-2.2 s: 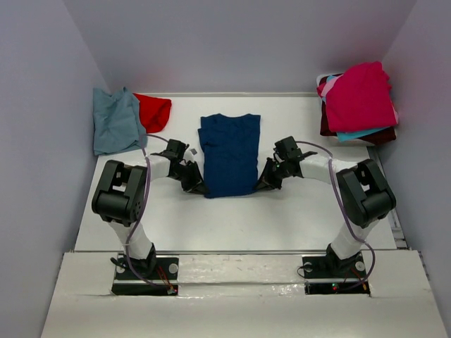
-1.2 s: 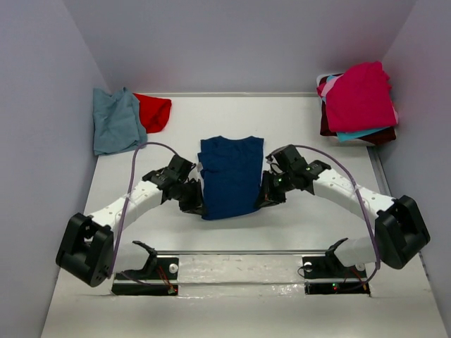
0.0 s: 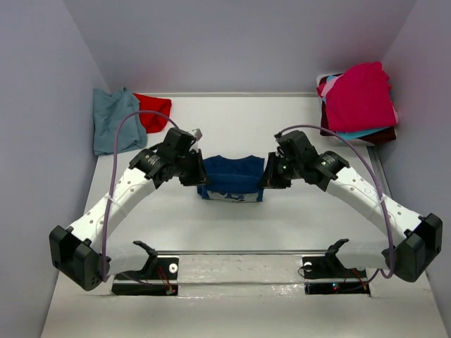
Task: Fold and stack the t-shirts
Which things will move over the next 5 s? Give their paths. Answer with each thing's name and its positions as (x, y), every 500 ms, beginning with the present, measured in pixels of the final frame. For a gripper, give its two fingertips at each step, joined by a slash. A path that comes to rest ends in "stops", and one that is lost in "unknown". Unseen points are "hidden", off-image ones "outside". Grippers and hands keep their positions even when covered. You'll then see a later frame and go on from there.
navy blue t-shirt with cartoon print: (231, 179) (230, 175) (230, 173) (229, 170) (229, 165) (229, 163) (229, 163) (229, 163) (229, 162) stops
robot's left gripper: (209, 183)/(209, 183) (213, 161)/(213, 161) (212, 156)/(212, 156) (211, 151)/(211, 151) (208, 145)/(219, 142) (201, 145)/(220, 139) (202, 149)/(222, 144) (208, 148)/(227, 144) (198, 147)/(217, 142) (194, 146)/(214, 142) (190, 139)/(210, 134)
robot's right gripper: (258, 186)/(258, 186) (256, 166)/(256, 166) (258, 158)/(258, 158) (253, 152)/(253, 152) (253, 144)/(255, 144) (247, 137)/(266, 144) (247, 150)/(247, 150) (245, 154)/(245, 154) (252, 148)/(252, 148) (253, 143)/(253, 143) (255, 134)/(258, 135)

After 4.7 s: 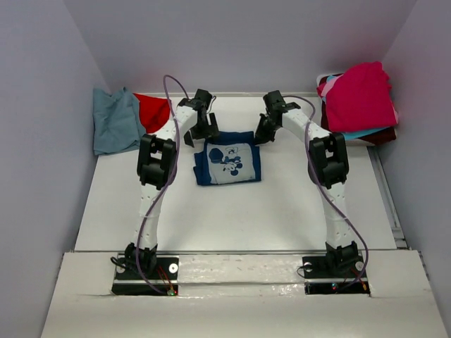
navy blue t-shirt with cartoon print: (228, 158) (228, 158) (228, 158) (228, 158) (228, 158) (229, 158) (230, 160) (233, 162) (237, 158) (241, 156) (244, 153)
robot's left gripper: (194, 146)/(213, 141) (187, 130)/(207, 125) (183, 170)/(203, 164) (187, 183)/(206, 174) (196, 190)/(212, 178) (203, 193)/(216, 177) (206, 195)/(218, 178) (209, 185)/(221, 169) (211, 170)/(223, 155) (210, 165)/(224, 151) (211, 157)/(224, 143)
robot's right gripper: (254, 144)/(254, 144) (256, 128)/(259, 130) (258, 166)/(261, 167) (253, 163)/(256, 165) (246, 154)/(250, 155) (246, 162)/(249, 163) (248, 168)/(251, 169) (250, 176)/(253, 177) (242, 183)/(245, 184) (242, 141)/(245, 142) (262, 143)/(265, 143)

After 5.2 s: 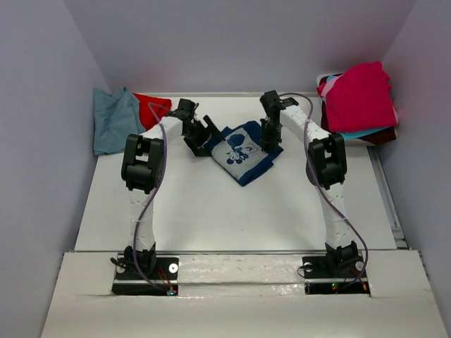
navy blue t-shirt with cartoon print: (245, 152) (247, 160) (242, 162) (242, 162) (241, 162) (246, 163) (252, 165) (252, 165) (243, 155) (203, 129) (165, 116)
robot's left gripper: (211, 154)/(224, 140) (210, 146)/(223, 132) (208, 154)/(221, 141) (200, 171)/(214, 158) (206, 173)/(219, 161) (213, 172)/(225, 160) (239, 177)/(252, 166) (243, 176)/(244, 174) (238, 169)/(240, 168) (197, 136)/(200, 135) (145, 115)/(148, 114)
robot's right gripper: (264, 149)/(268, 150) (265, 168)/(269, 169) (256, 175)/(259, 175) (255, 175)/(258, 176) (253, 176)/(257, 176) (253, 176)/(256, 176) (253, 176)/(256, 176) (251, 175)/(259, 176) (254, 146)/(275, 149) (261, 156)/(283, 158) (265, 167)/(287, 169)

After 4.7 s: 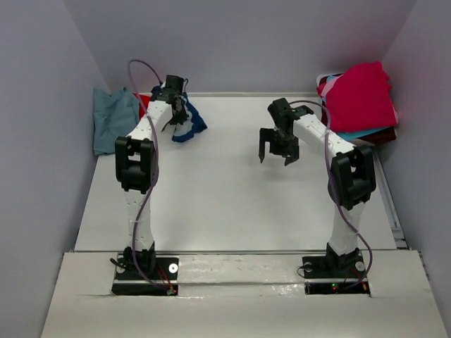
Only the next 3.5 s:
navy blue t-shirt with cartoon print: (180, 115) (155, 117) (129, 118) (122, 120) (119, 120) stops
robot's left gripper: (178, 123)/(181, 122) (125, 117)/(128, 115) (123, 129)/(133, 122) (117, 137)/(133, 125) (103, 129)/(120, 114) (152, 130)/(173, 121) (177, 143)/(200, 140) (190, 156)/(212, 154)
robot's right gripper: (263, 161)/(285, 164) (264, 167)/(287, 170) (262, 171)/(284, 174) (260, 169)/(281, 172) (255, 160)/(276, 164) (253, 155)/(274, 159) (264, 152)/(281, 156) (262, 164)/(282, 170)

